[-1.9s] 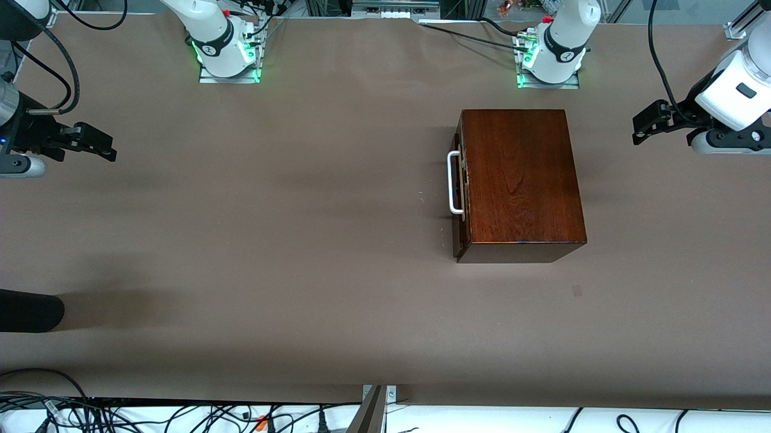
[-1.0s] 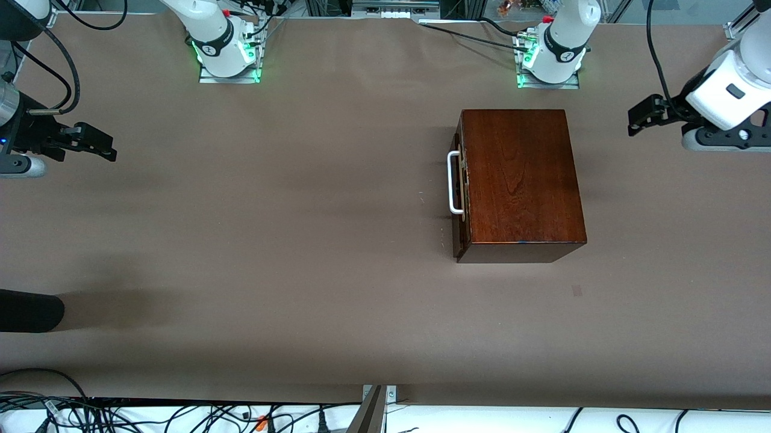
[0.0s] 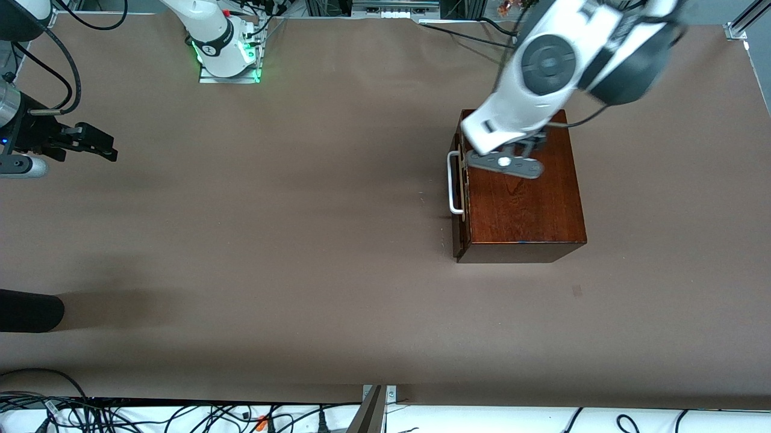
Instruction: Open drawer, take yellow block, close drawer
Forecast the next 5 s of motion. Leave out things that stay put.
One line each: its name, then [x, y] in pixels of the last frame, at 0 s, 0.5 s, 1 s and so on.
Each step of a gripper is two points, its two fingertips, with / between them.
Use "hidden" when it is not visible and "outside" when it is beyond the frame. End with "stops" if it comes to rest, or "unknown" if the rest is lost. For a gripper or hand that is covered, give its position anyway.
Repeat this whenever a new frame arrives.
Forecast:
wooden drawer with white handle: [511, 185] [511, 185] [511, 185] [511, 185] [511, 185] [511, 185] [511, 185] [511, 185] [501, 185] [484, 185] [472, 185]
robot's left gripper: [476, 139]/[517, 147] [437, 157]/[475, 162] [424, 170]/[460, 172] [421, 174]/[455, 175] [421, 175]/[454, 175] [417, 179]/[450, 176] [426, 181]/[459, 178] [420, 182]/[452, 179] [408, 182]/[440, 179] [386, 182]/[419, 180] [379, 182]/[412, 181]

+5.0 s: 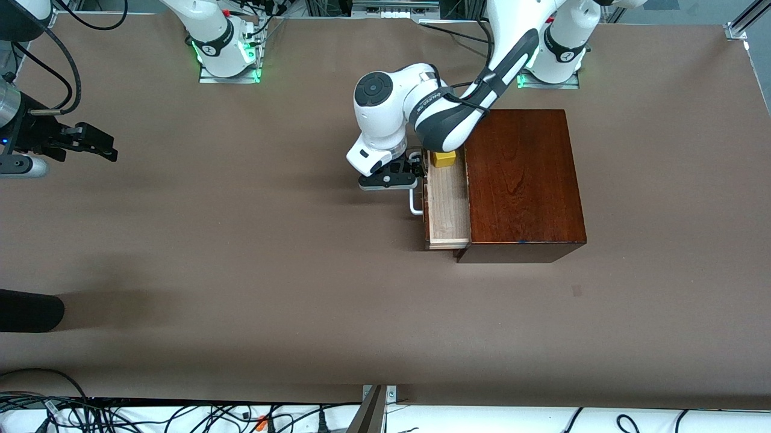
robot's left gripper: [379, 182]/[412, 181] [382, 179]/[416, 177] [405, 153]/[444, 148] [534, 156]/[583, 154] [605, 146]/[657, 148] [641, 143]/[690, 143] stops
robot's right gripper: [66, 157]/[113, 157] [66, 157]/[113, 157] [70, 157]/[117, 156] [153, 144]/[198, 151] [258, 124]/[292, 147] [368, 107]/[387, 138] [432, 106]/[442, 137] [443, 116]/[451, 146] [438, 125]/[446, 155] [440, 131]/[447, 160] [442, 142]/[446, 160]

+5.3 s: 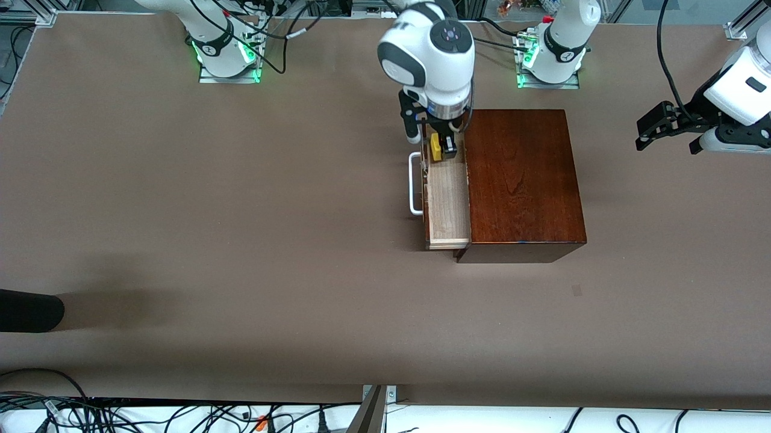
yellow block: [441, 147] [369, 154] [296, 162] [225, 163] [164, 165] [137, 176] [133, 177] [145, 180] [148, 180] stops
robot's left gripper: [640, 146]/[690, 149] [639, 146]/[689, 149] [638, 145]/[688, 149] [634, 144]/[684, 148] [625, 141]/[676, 146] [626, 141]/[676, 146] [626, 141]/[676, 145] [626, 140]/[676, 145] [626, 140]/[676, 145] [590, 127]/[636, 139] [491, 117]/[525, 143]
robot's right gripper: [441, 139]/[445, 156] [407, 118]/[415, 138] [298, 149]/[314, 166] [206, 155]/[226, 166] [154, 164]/[173, 168] [128, 175]/[147, 176] [122, 175]/[141, 176] [140, 179]/[157, 180] [141, 179]/[158, 179] [135, 181]/[160, 181] [130, 187]/[160, 186]

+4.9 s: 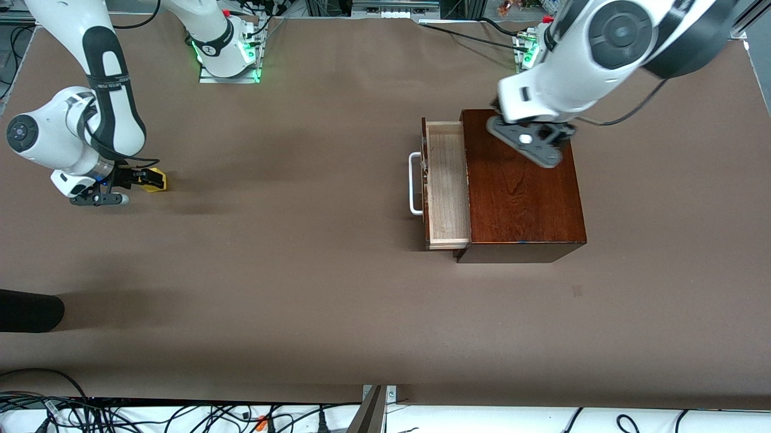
wooden drawer with white handle: [472, 185] [472, 185] [472, 185] [472, 185] [474, 185] [480, 185] [495, 185] [502, 185] [507, 185] stops
robot's left gripper: [503, 118]/[540, 142] [453, 121]/[474, 157] [415, 141]/[415, 178] [401, 157]/[395, 189] [405, 167]/[398, 198] [413, 166]/[408, 198] [427, 169]/[424, 201] [434, 171]/[434, 203] [441, 172]/[443, 205] [442, 172]/[444, 205] [431, 169]/[436, 202]
robot's right gripper: [130, 186]/[160, 185] [117, 189]/[147, 186] [85, 177]/[120, 176] [65, 162]/[103, 163] [66, 152]/[106, 158] [71, 136]/[114, 143] [74, 136]/[119, 140] [67, 140]/[114, 143] stops

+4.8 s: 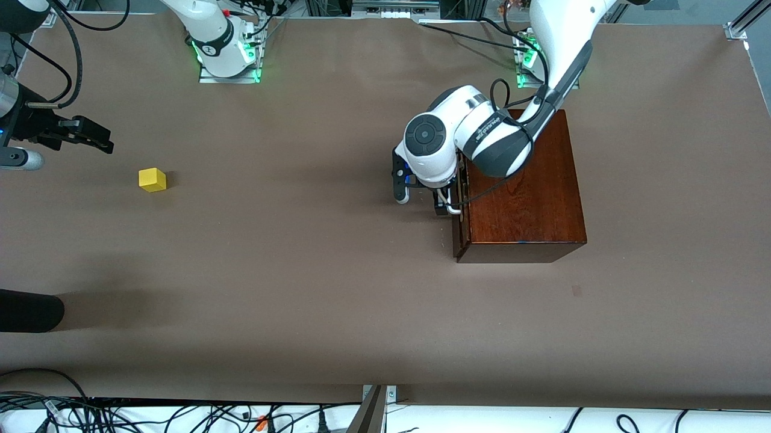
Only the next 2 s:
robot's left gripper: [441, 173]/[444, 206] [424, 152]/[437, 187] [513, 151]/[547, 180] [580, 160]/[624, 182] [645, 167]/[695, 174]

